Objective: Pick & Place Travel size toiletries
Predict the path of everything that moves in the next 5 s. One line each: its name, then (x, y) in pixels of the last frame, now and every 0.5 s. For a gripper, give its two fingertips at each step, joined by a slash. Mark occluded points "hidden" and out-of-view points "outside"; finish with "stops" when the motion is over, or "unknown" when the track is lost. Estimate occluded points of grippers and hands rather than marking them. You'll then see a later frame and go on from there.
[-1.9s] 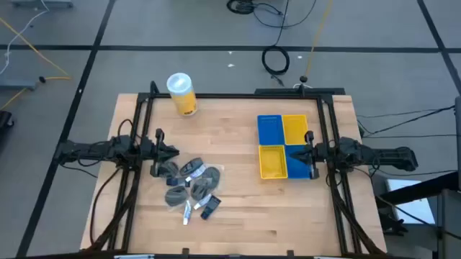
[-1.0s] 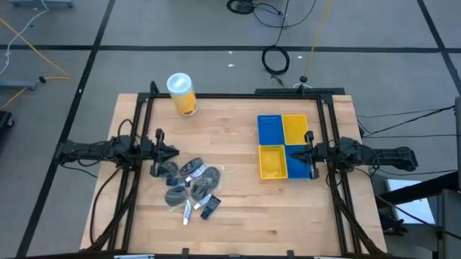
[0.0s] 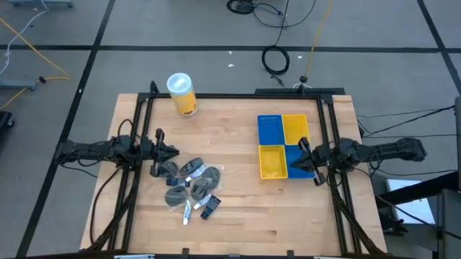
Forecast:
dark gray toiletry bottle: (191, 167) (191, 167) (191, 167) (191, 167) (194, 166) (208, 164) (229, 160) (241, 157) (242, 155) (243, 154) (264, 134)
wrapped round gray pad: (210, 178) (210, 178) (210, 178) (210, 178) (211, 178) (217, 181) stops
robot's left gripper: (180, 152)/(180, 154) (179, 151)/(179, 152) (180, 145)/(180, 146) (190, 154)/(191, 161) (186, 160)/(191, 171) (206, 162)/(209, 170) (238, 155)/(238, 164) (245, 153)/(245, 162) (245, 152)/(246, 163) (233, 144)/(234, 159) (219, 143)/(225, 155)
robot's right gripper: (289, 167)/(289, 167) (268, 167)/(268, 167) (250, 154)/(250, 154) (249, 147)/(249, 147) (249, 150)/(249, 150) (249, 157)/(249, 157) (244, 159)/(244, 151) (244, 164)/(244, 149) (245, 160)/(245, 152) (246, 161)/(246, 153) (267, 134)/(270, 128)

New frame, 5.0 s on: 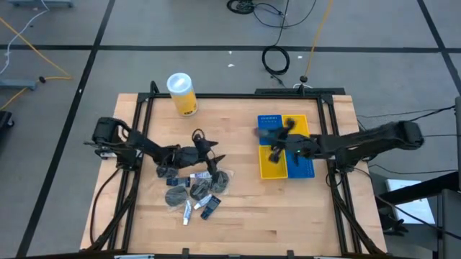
dark gray toiletry bottle: (264, 134) (275, 131) (285, 129) (289, 128) stops
gray-capped toiletry bottle: hidden hidden hidden hidden hidden (164, 155) (168, 158) (185, 151) (217, 138) (239, 137) (245, 138)
wrapped round gray pad: (167, 170) (167, 170) (167, 170) (167, 170) (167, 170) (167, 170) (170, 170) (174, 170) stops
robot's left gripper: (219, 143)/(225, 155) (219, 145)/(225, 157) (219, 144)/(225, 156) (219, 144)/(226, 155) (209, 139)/(215, 152) (160, 143)/(170, 154) (164, 151)/(173, 159) (189, 146)/(193, 152) (221, 131)/(223, 139) (246, 132)/(248, 140) (251, 135)/(253, 144)
robot's right gripper: (267, 134)/(270, 128) (294, 126)/(300, 123) (288, 127)/(294, 125) (281, 125)/(288, 121) (255, 146)/(258, 138) (251, 151)/(253, 143) (251, 150)/(253, 142) (251, 150)/(253, 142) (245, 148)/(247, 139) (237, 146)/(242, 132) (238, 142)/(242, 132)

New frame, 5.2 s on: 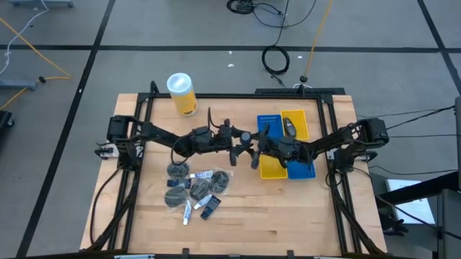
gray-capped toiletry bottle: (245, 139) (258, 132) (288, 118) (297, 123) (297, 124) stops
robot's left gripper: (251, 135)/(253, 146) (231, 131)/(236, 148) (210, 138)/(219, 149) (209, 139)/(218, 149) (209, 139)/(217, 149) (209, 139)/(217, 150) (209, 139)/(217, 149) (218, 147)/(222, 160) (218, 164)/(219, 177) (219, 173)/(219, 175) (221, 171)/(221, 173)
robot's right gripper: (239, 142)/(242, 134) (252, 135)/(257, 129) (286, 123)/(293, 120) (292, 124)/(299, 122) (293, 126)/(301, 124) (292, 129)/(299, 126) (279, 119)/(285, 115) (250, 149)/(252, 140) (247, 157)/(248, 148) stops

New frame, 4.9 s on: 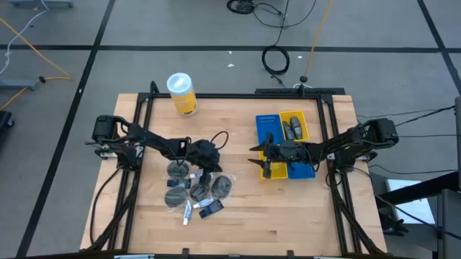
wrapped round gray pad: (221, 187) (224, 179) (227, 171) (232, 158) (236, 158) (238, 154) (263, 155) (300, 157) (299, 158) hidden hidden
robot's left gripper: (221, 171)/(221, 172) (220, 173)/(219, 182) (223, 173)/(223, 173) (229, 151)/(229, 151) (232, 152)/(232, 152) (232, 152)/(233, 153) (224, 144)/(226, 154) stops
robot's right gripper: (247, 159)/(248, 150) (247, 159)/(248, 150) (247, 159)/(248, 150) (241, 155)/(242, 147) (238, 158)/(240, 147) (236, 154)/(236, 152) (263, 155)/(263, 154) (299, 150)/(299, 149) (296, 154)/(296, 153) (297, 157)/(298, 154) (306, 173)/(308, 165)

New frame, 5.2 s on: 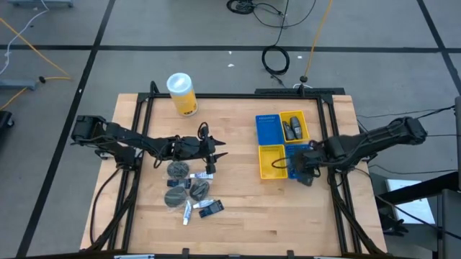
wrapped round gray pad: (178, 170) (178, 170) (178, 170) (178, 170) (178, 170) (178, 170) (178, 170) (178, 170) (183, 169) (200, 152) (214, 146)
small white toothpaste tube: (202, 175) (202, 175) (202, 175) (202, 175) (202, 175) (202, 175) (202, 175) (202, 175) (204, 174) (215, 172) (216, 171)
robot's left gripper: (226, 144)/(228, 152) (226, 144)/(227, 153) (226, 144)/(227, 152) (226, 144)/(227, 153) (226, 144)/(227, 153) (224, 145)/(225, 153) (183, 147)/(187, 153) (180, 156)/(184, 166) (185, 166)/(185, 167) (204, 142)/(204, 143) (214, 140)/(214, 140)
robot's right gripper: (296, 170)/(298, 164) (294, 170)/(294, 169) (297, 172)/(297, 172) (298, 169)/(298, 169) (288, 164)/(288, 164) (267, 154)/(267, 154) (254, 169)/(254, 167) (253, 170)/(252, 167) (253, 170)/(252, 167) (250, 163)/(250, 159) (236, 158)/(237, 148)

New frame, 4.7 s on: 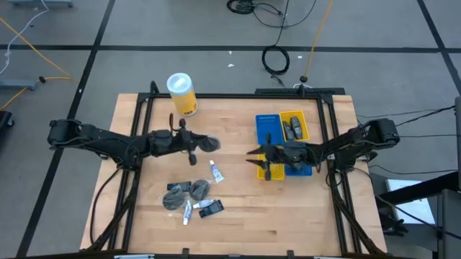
wrapped round gray pad: (209, 144) (218, 148) (221, 153) (244, 156) (262, 157) (281, 159) (295, 160) hidden hidden hidden (296, 163)
robot's left gripper: (209, 138)/(209, 138) (216, 142)/(216, 142) (220, 145)/(220, 146) (220, 149)/(221, 153) (219, 147)/(220, 152) stops
robot's right gripper: (245, 158)/(245, 152) (229, 157)/(230, 147) (222, 154)/(222, 149) (243, 158)/(243, 156) (298, 149)/(298, 148) (295, 152)/(295, 151) (292, 154)/(293, 152) (295, 160)/(296, 151) (302, 169)/(304, 162) (293, 156)/(293, 156) (292, 156)/(292, 155)

